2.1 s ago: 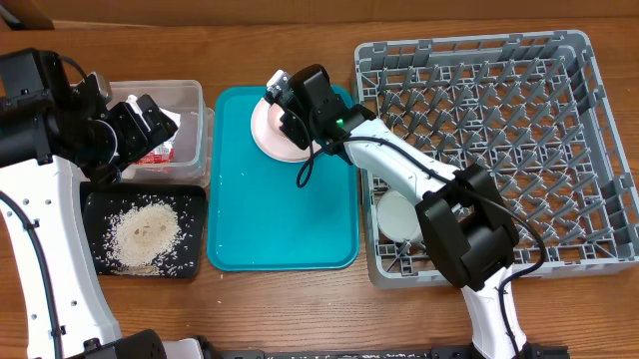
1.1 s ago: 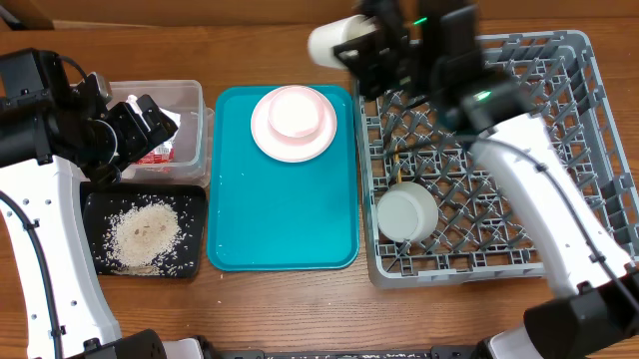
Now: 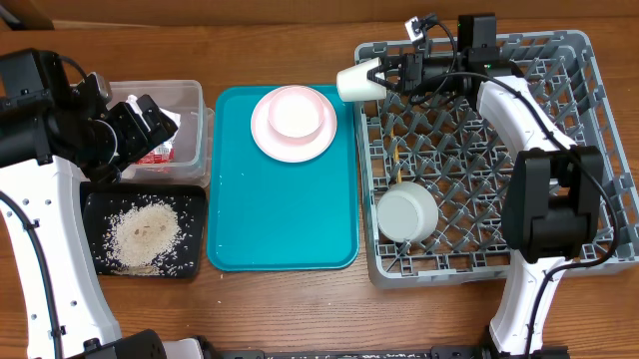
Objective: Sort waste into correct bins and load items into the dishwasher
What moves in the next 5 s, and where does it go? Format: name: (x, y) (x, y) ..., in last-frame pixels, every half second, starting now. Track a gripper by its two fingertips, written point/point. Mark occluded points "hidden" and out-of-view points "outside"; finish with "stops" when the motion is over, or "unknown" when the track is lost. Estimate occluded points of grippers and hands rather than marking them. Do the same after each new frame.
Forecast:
white cup: (361, 82) (357, 86) (358, 86) (373, 77) (379, 80) (387, 91) stops
robot's right gripper: (369, 76)/(369, 76) (363, 81)/(363, 81) (368, 92)/(368, 92) (378, 97)/(379, 97) (389, 111)/(389, 112) (401, 110)/(402, 110) (338, 98)/(340, 96) (255, 124)/(261, 116) (264, 138)/(274, 128) (253, 124)/(263, 113) (269, 140)/(280, 129)

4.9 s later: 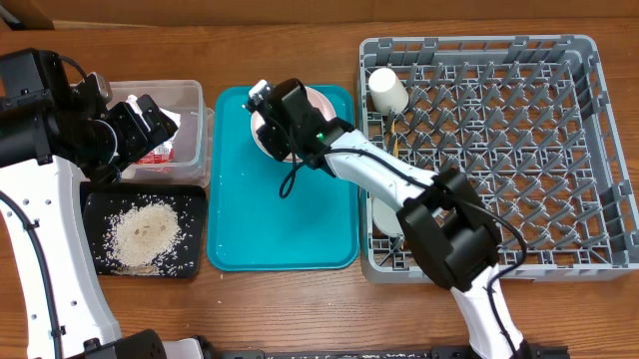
pink bowl: (296, 114) (296, 114) (296, 114) (296, 114) (296, 114) (296, 114) (296, 114) (371, 42) (402, 98) (386, 115) (373, 130)
robot's right gripper: (263, 133)/(275, 122) (275, 137)/(282, 131) (277, 137)/(284, 130) (280, 144)/(290, 134) (284, 139)/(288, 136) (289, 145)/(293, 141) (286, 133)/(286, 132) (353, 53)/(354, 53) (398, 87)/(398, 87) (384, 101)/(384, 101) (374, 110)/(374, 111)

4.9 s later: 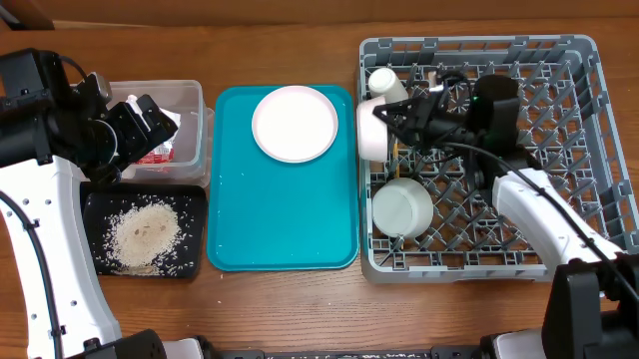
pink bowl: (372, 130) (375, 131) (384, 138) (394, 141) (408, 164) (417, 165) stops
robot's right gripper: (375, 112)/(375, 112) (377, 113)/(377, 113) (393, 116)/(393, 117) (423, 111)/(426, 117) (456, 118)/(460, 127) (428, 117)/(434, 121) (319, 168)/(330, 162) (273, 170)/(273, 170) (302, 132)/(302, 132) (289, 114)/(289, 114) (283, 137)/(283, 137)

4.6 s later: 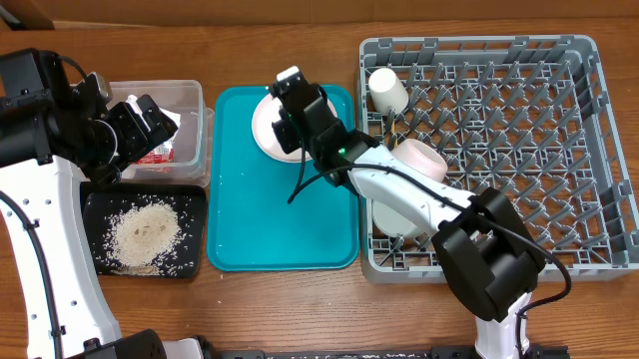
pink plate: (295, 124) (295, 133) (295, 142) (283, 177) (276, 198) (276, 198) (278, 198) stops
robot's right gripper: (284, 111)/(285, 110) (284, 143)/(285, 143) (272, 174)/(272, 174) (250, 225)/(250, 225) (278, 174)/(291, 166) (297, 178)/(311, 170) (305, 184)/(314, 179) (297, 185)/(306, 180) (298, 167)/(310, 160) (310, 170)/(323, 162) (314, 181)/(326, 173)

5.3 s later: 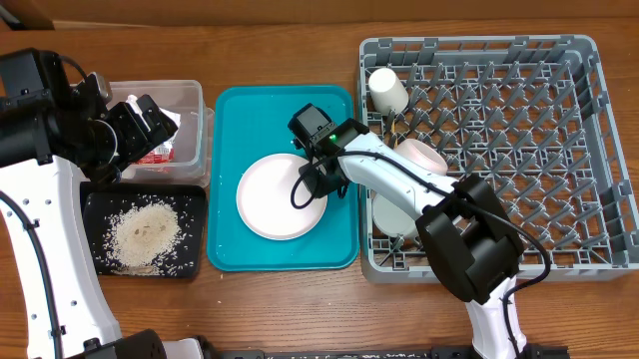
pink plate: (282, 196) (280, 197) (278, 202) (276, 206) (306, 159) (357, 79) (422, 53) (484, 73) (477, 86) (481, 93) (477, 103)
robot's right gripper: (318, 187)/(330, 180) (314, 192)/(324, 186) (310, 188)/(320, 183) (314, 190)/(318, 188) (310, 175)/(310, 175) (368, 75)/(368, 75) (475, 41)/(475, 41) (540, 66)/(540, 66) (528, 80)/(529, 80) (534, 84)/(535, 84) (519, 94)/(521, 94)

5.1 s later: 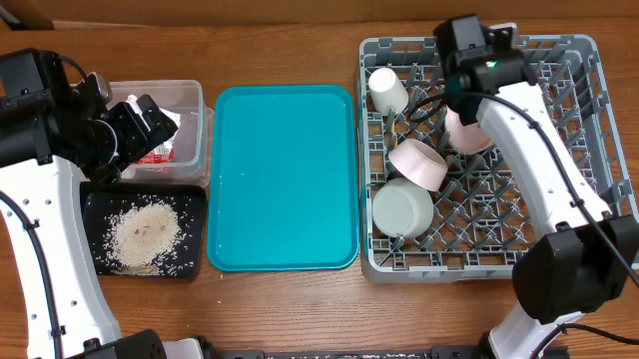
robot's right gripper: (504, 94)/(507, 94) (439, 88)/(471, 87) (410, 76)/(462, 73) (357, 95)/(408, 87) (354, 96)/(405, 88) (357, 91)/(409, 82) (456, 94)/(531, 81) (531, 220)/(602, 217) (491, 198)/(548, 187) (462, 197)/(511, 190) (450, 205)/(497, 201)

